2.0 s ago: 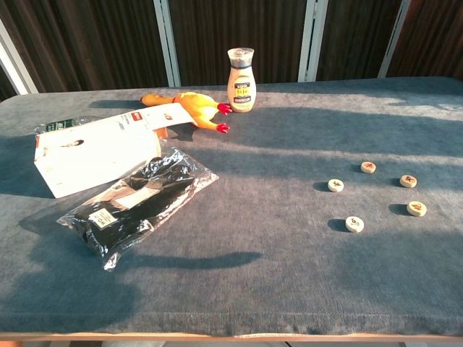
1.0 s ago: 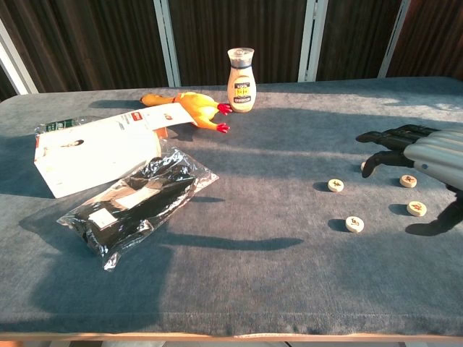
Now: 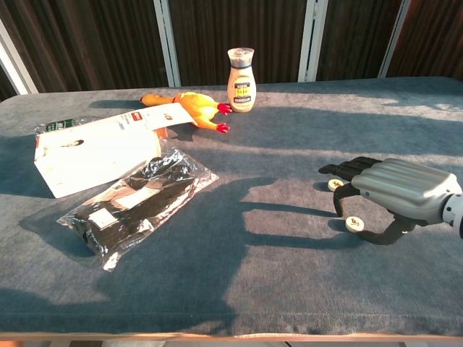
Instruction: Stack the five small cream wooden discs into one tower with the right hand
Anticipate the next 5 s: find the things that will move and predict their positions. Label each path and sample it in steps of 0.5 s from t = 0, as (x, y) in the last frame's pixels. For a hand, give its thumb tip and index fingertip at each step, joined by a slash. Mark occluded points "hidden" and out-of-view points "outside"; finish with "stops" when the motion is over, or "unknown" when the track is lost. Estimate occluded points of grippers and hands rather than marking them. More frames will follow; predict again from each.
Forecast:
cream wooden disc with dark character: (354, 224) (355, 224) (387, 206) (414, 201) (419, 203) stops
cream wooden disc with dark character: hidden hidden (408, 181) (408, 181) (408, 181) (408, 181) (408, 181) (408, 181) (408, 178) (412, 179) (421, 189)
right robot hand: (358, 233)/(340, 215) (357, 234)/(344, 220) (387, 216)/(376, 201) (415, 211)/(404, 195) (422, 213)/(404, 194) (433, 192)/(413, 171) (424, 184)/(407, 165) (412, 187)/(401, 174) (410, 186)/(401, 174) (414, 187)/(405, 173) (424, 197)/(413, 183)

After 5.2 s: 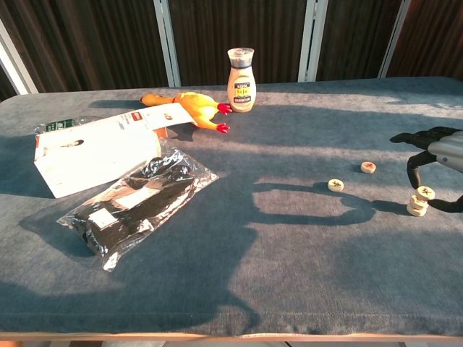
cream wooden disc with dark character: (336, 185) (336, 185) (336, 185) (336, 185) (336, 185) (336, 185) (336, 185) (336, 184) (338, 183) (378, 187) (442, 189)
right robot hand: (428, 202)/(417, 187) (430, 203)/(412, 186) (435, 209)/(412, 189) (437, 219)/(412, 197) (436, 200)/(410, 176) (407, 182)/(384, 159) (353, 184)/(338, 166) (336, 193)/(327, 180) (339, 191)/(331, 179) (379, 197)/(367, 182) (444, 200)/(431, 184)

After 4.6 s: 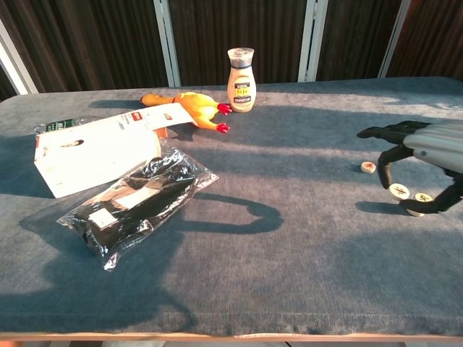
cream wooden disc with dark character: (399, 192) (453, 188) (444, 186) (436, 190) (429, 194) stops
right robot hand: (401, 203)/(387, 187) (455, 199)/(442, 184) (445, 196)/(433, 181) (438, 200)/(427, 185) (432, 203)/(420, 189) (430, 199)/(414, 184) (431, 177)/(410, 156) (401, 147)/(390, 132) (375, 166)/(366, 154) (369, 174)/(363, 163) (365, 173)/(359, 162)

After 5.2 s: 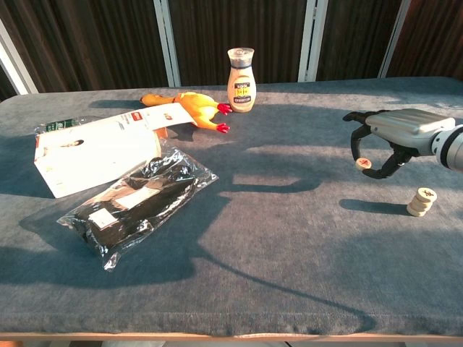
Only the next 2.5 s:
cream wooden disc with red character: (363, 164) (417, 179) (461, 177) (438, 184) (434, 188) (432, 190)
right robot hand: (363, 171)/(357, 160) (421, 189)/(407, 174) (462, 188)/(451, 172) (441, 193)/(429, 179) (437, 197)/(421, 181) (437, 198)/(415, 179)

